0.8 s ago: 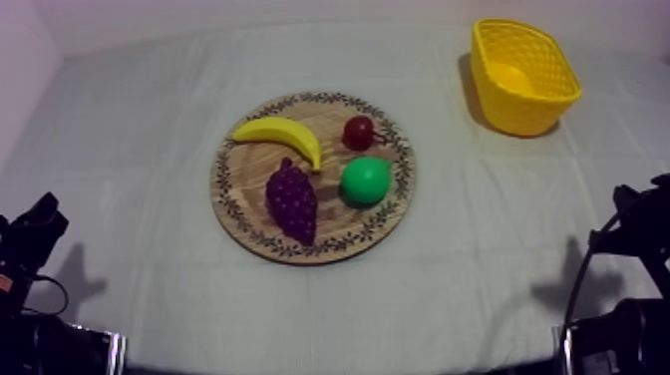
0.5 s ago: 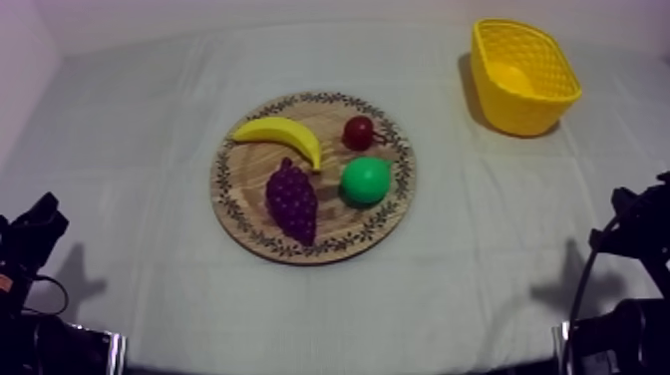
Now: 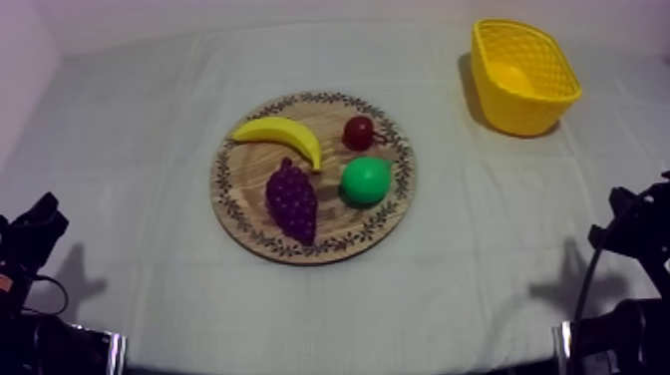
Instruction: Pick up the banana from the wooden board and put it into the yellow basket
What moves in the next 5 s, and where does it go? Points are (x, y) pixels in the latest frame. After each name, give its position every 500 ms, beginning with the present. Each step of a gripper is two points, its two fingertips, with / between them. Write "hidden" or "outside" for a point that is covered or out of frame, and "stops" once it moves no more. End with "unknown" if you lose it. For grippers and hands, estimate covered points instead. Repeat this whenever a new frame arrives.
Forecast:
yellow banana: (282, 134) (282, 134) (282, 134) (282, 134) (282, 134) (282, 134) (282, 134) (282, 134) (282, 134) (284, 132) (288, 115)
robot's right gripper: (615, 193)/(616, 193) (600, 170)/(606, 165) (548, 71)/(554, 63) (424, 10)/outside (333, 83)/(339, 73) (318, 116)/(337, 87) (309, 142)/(350, 80) (292, 156)/(328, 97) (277, 151)/(311, 100) (268, 142)/(298, 96) (277, 137)/(296, 106)

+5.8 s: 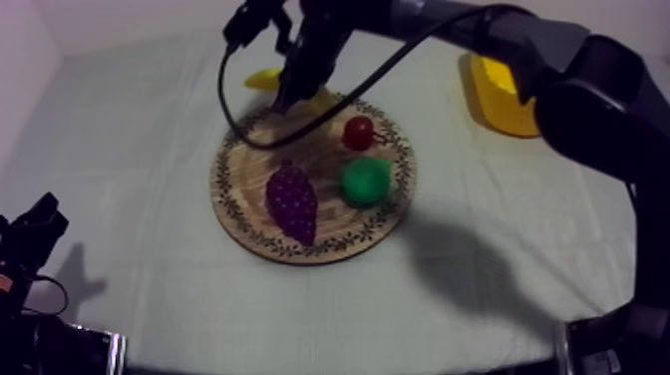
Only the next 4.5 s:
yellow banana: (295, 88) (396, 68) (497, 48) (532, 50) (522, 67) (515, 81) stops
robot's right gripper: (294, 95)/(306, 76) (396, 18)/(411, 3) (514, 32)/(528, 23) (528, 63)/(543, 55) (525, 59)/(544, 48) (556, 42)/(568, 39) (597, 59)/(604, 59) (611, 156)/(612, 156) (614, 193)/(614, 192) (611, 191)/(612, 191)

